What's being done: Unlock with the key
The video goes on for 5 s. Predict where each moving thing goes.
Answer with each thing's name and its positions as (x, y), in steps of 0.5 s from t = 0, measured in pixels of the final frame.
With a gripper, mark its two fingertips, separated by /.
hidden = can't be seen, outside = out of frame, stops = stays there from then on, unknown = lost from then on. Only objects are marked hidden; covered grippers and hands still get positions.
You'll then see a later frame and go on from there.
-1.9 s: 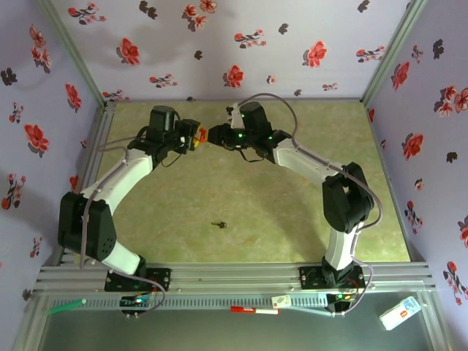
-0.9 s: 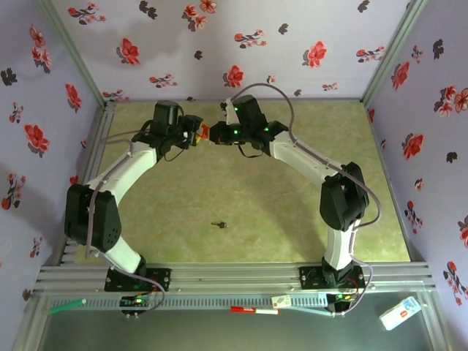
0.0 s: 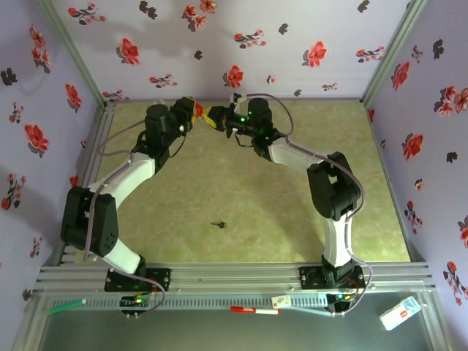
red padlock: (196, 109) (197, 106) (192, 120) (203, 153) (208, 155) (208, 155) (211, 159) (212, 174) (207, 187) (200, 193) (194, 195)
small silver key with ring: (203, 116) (204, 113) (193, 133) (196, 164) (200, 166) (200, 167) (203, 175) (202, 188) (199, 199) (195, 205) (191, 209)
robot's left gripper: (195, 110)/(196, 102) (196, 105)/(196, 97) (190, 117)/(197, 114) (201, 149)/(209, 151) (206, 151)/(214, 154) (205, 150)/(213, 153) (208, 158)/(216, 162) (208, 176)/(216, 179) (204, 186)/(212, 189) (197, 194)/(205, 195) (187, 195)/(195, 196)
robot's right gripper: (204, 114)/(204, 114) (205, 108)/(205, 113) (237, 112)/(242, 121) (217, 120)/(224, 126) (212, 134)/(218, 139) (213, 142)/(213, 142) (219, 144)/(220, 144) (229, 130)/(240, 141) (242, 135)/(258, 148) (247, 143)/(265, 153) (248, 144)/(267, 154)

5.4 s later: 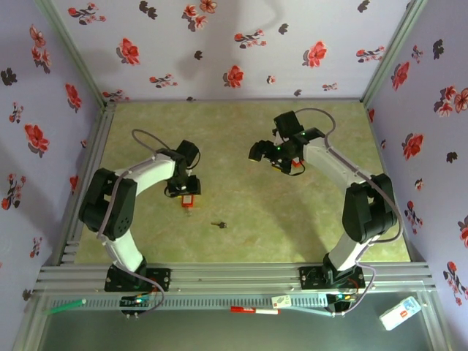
dark metal key with ring: (219, 224) (219, 224) (219, 224) (219, 224) (219, 224) (219, 224) hidden hidden (253, 180) stops
robot's left gripper: (182, 195)/(195, 193) (184, 187)/(199, 182) (206, 211)/(221, 204) (222, 224)/(231, 222) (224, 225)/(230, 224) (223, 225)/(225, 224) (230, 215)/(230, 215) (246, 185)/(246, 185) (249, 173)/(249, 173) (258, 174)/(258, 174) (254, 170)/(255, 170)
robot's right gripper: (253, 159)/(272, 167) (256, 163)/(277, 171) (267, 178)/(288, 185) (273, 190)/(294, 197) (275, 197)/(296, 204) (273, 197)/(294, 204) (271, 192)/(290, 201) (266, 167)/(275, 184) (262, 164)/(264, 185) (263, 156)/(261, 177) (259, 163)/(257, 184)

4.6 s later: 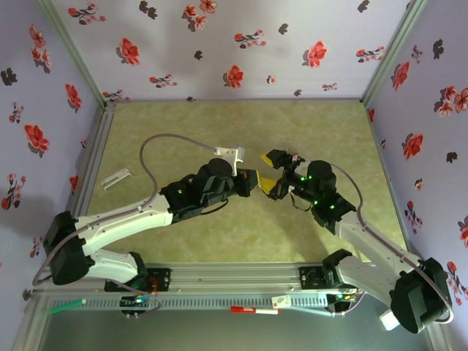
dark metal key with ring: (260, 184) (257, 182) (262, 183) (261, 182) (262, 181) (262, 171) (263, 165) stops
robot's left gripper: (258, 173)/(258, 173) (255, 170)/(256, 170) (260, 173)/(260, 173) (260, 172)/(260, 172) (260, 177)/(260, 177) (242, 184)/(261, 183) (254, 178)/(267, 171) (252, 168)/(261, 159) (256, 170)/(264, 162) (261, 169)/(266, 164) (263, 168)/(266, 165)
robot's right gripper: (262, 157)/(260, 178) (260, 162)/(257, 183) (260, 161)/(256, 179) (259, 167)/(258, 176) (261, 170)/(261, 170) (267, 165)/(267, 165) (264, 150)/(264, 150) (261, 153)/(261, 153) stops

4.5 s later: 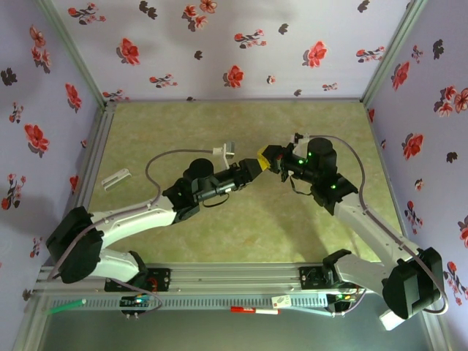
dark metal key with ring: (262, 165) (262, 165) (263, 165) (263, 165) (263, 166) (263, 167) (261, 176) (258, 186) (254, 187) (251, 183) (249, 179)
robot's left gripper: (261, 169)/(266, 164) (263, 168)/(266, 165) (261, 168)/(263, 166) (261, 168)/(262, 167) (262, 170)/(263, 169) (263, 172)/(263, 171) (263, 177)/(263, 177) (256, 190)/(256, 190) (252, 195)/(252, 195) (245, 192)/(245, 193) (247, 186)/(247, 186)
robot's right gripper: (259, 152)/(259, 153) (258, 153)/(258, 153) (258, 153)/(258, 153) (259, 153)/(259, 153) (257, 154)/(257, 154) (254, 154)/(254, 155) (257, 158)/(258, 161) (268, 156)/(274, 165) (291, 154)/(309, 165) (293, 162)/(312, 162) (290, 158)/(307, 157)

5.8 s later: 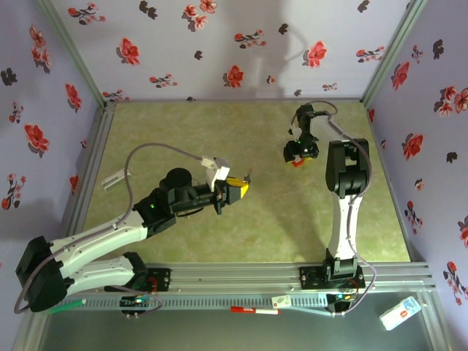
red padlock: (295, 158) (297, 163) (292, 156) (274, 145) (261, 151) (258, 153) (256, 156) (254, 162) stops
robot's right gripper: (290, 161)/(304, 159) (293, 160)/(301, 159) (292, 158)/(300, 161) (262, 143)/(269, 149) (259, 144)/(265, 151) (254, 147)/(260, 153) (252, 150)/(259, 157) (249, 156)/(255, 163) stops

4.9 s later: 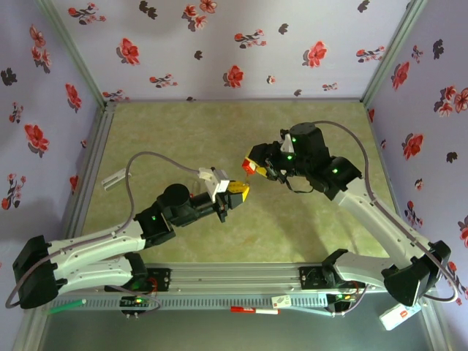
dark metal key with ring: (247, 178) (246, 179) (247, 180) (247, 180) (248, 182) (250, 189) (252, 195) hidden hidden hidden hidden
red padlock: (252, 164) (252, 167) (271, 178) (289, 189) (296, 197) (297, 201) stops
robot's left gripper: (248, 187)/(248, 187) (248, 187)/(248, 187) (246, 185)/(247, 185) (248, 188)/(249, 188) (250, 190)/(250, 190) (252, 195)/(252, 196) (254, 207)/(254, 207) (255, 211)/(255, 211) (255, 211)/(255, 211) (252, 210)/(252, 211) (246, 190)/(246, 191)
robot's right gripper: (248, 157)/(253, 164) (247, 161)/(252, 168) (256, 161)/(261, 168) (288, 187)/(296, 191) (292, 198)/(301, 201) (286, 180)/(302, 188) (257, 173)/(269, 183) (248, 182)/(256, 190) (252, 188)/(252, 188) (251, 187)/(254, 189) (263, 158)/(270, 169)

